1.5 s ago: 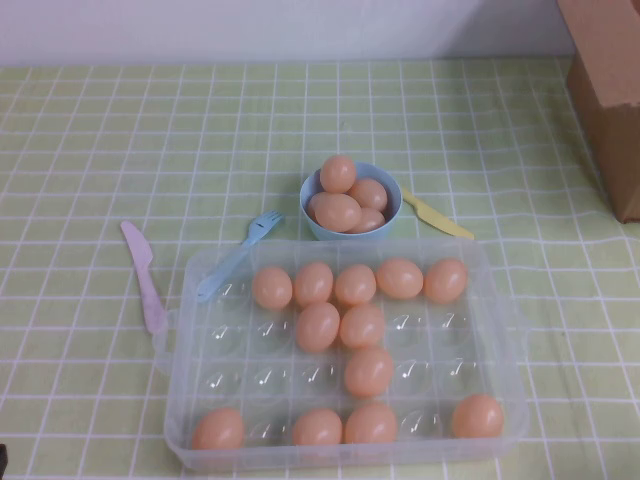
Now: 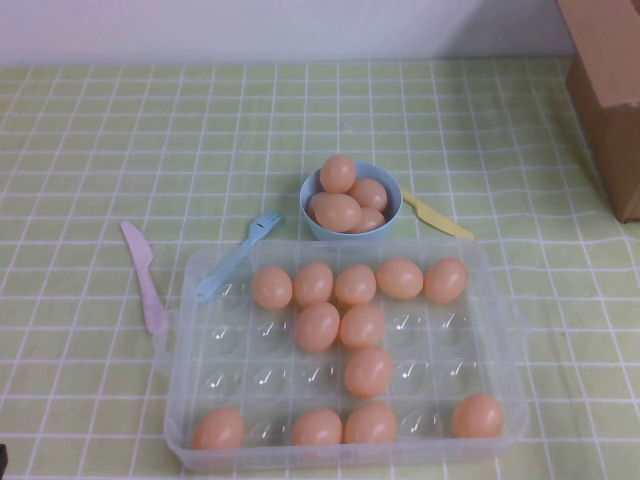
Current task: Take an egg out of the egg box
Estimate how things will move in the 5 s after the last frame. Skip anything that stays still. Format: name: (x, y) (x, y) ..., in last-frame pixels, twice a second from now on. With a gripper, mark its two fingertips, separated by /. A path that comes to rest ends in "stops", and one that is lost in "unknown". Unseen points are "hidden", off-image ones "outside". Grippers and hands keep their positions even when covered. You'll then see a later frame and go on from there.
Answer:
brown egg: (400, 278) (400, 278) (400, 278) (400, 278) (400, 278) (400, 278) (399, 278) (397, 267) (397, 214) (384, 188) (377, 180)
robot's right gripper: outside outside outside (555, 358)/(555, 358) (457, 299)/(464, 286) (402, 280)/(421, 251) (394, 290)/(412, 263) (390, 291)/(407, 268) (390, 241)/(407, 217) (364, 168)/(384, 145) (368, 185)/(387, 164)

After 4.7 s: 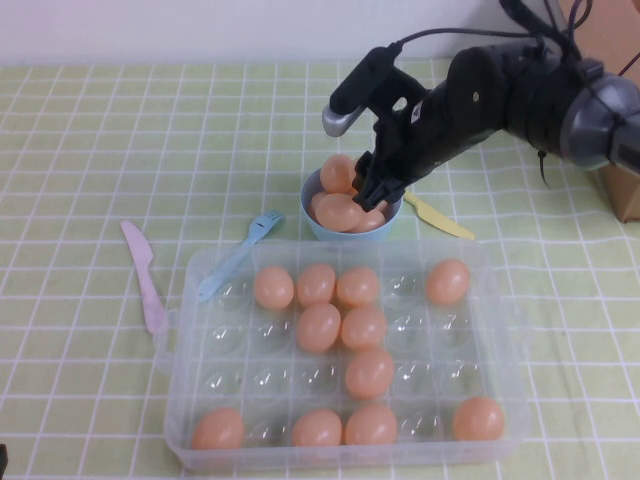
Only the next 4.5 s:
robot's right gripper: (362, 186)/(382, 163) (370, 183)/(390, 163) (365, 189)/(390, 165) (368, 111)/(395, 87) (450, 83)/(451, 83) (563, 161)/(563, 161) outside outside outside outside

